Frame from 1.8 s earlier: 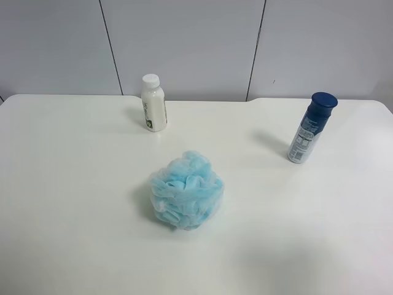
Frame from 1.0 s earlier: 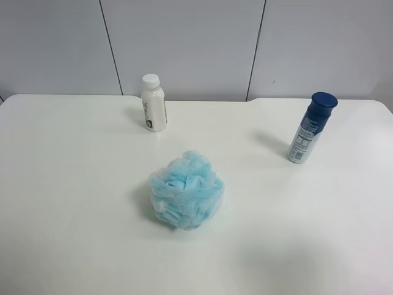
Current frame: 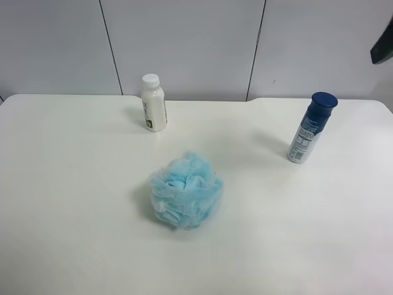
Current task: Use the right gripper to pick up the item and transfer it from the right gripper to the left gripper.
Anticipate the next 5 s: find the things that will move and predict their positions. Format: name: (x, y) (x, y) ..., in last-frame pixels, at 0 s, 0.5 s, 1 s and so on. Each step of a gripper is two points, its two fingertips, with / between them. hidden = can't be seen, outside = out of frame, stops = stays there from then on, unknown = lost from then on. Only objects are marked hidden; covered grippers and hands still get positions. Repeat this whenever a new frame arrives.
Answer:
blue and white bottle: (311, 128) (311, 128) (311, 128) (311, 128) (312, 127) (315, 119) (297, 108) (278, 97) (259, 86) (206, 102) (172, 107)
right gripper: (373, 63)/(392, 69) (331, 90)/(369, 95) (300, 111)/(347, 116) (302, 118)/(337, 121) (305, 121)/(330, 123) (309, 113)/(335, 116) (290, 100)/(317, 104) (271, 88)/(298, 91) (252, 75)/(280, 78) (199, 91)/(230, 92) (168, 94)/(201, 97)

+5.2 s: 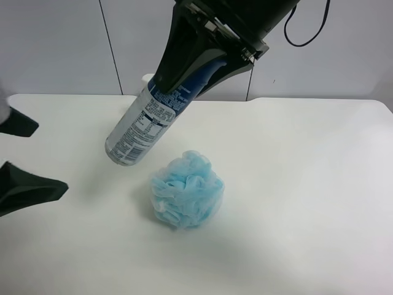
blue and white bottle: (165, 106) (158, 102) (150, 97) (141, 90) (142, 91) (139, 88) stops
left gripper: (67, 187)/(38, 126) (102, 177)/(75, 118) (137, 167)/(111, 109) (141, 161)/(115, 105) (141, 143)/(119, 105) (142, 139)/(121, 104) stops
right gripper: (161, 92)/(195, 96) (155, 86)/(189, 93) (148, 81)/(182, 89) (139, 73)/(174, 84) (139, 73)/(174, 84) (131, 65)/(173, 81) (126, 63)/(189, 79) (167, 76)/(227, 80) (281, 152)/(322, 112) (371, 238)/(387, 165) (386, 259)/(392, 186)

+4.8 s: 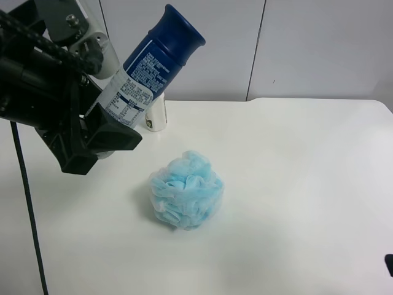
blue and white bottle: (139, 85) (139, 85) (139, 85) (137, 84) (94, 92) (68, 122) (61, 151) (71, 161) (74, 163) stops
left gripper: (141, 139)/(121, 104) (141, 139)/(121, 104) (141, 139)/(121, 104) (141, 138)/(118, 106) (104, 134)/(77, 114) (79, 153)/(51, 140) (70, 174)/(43, 166) (81, 181)/(49, 174) (86, 174)/(41, 170) (53, 144)/(10, 139) outside

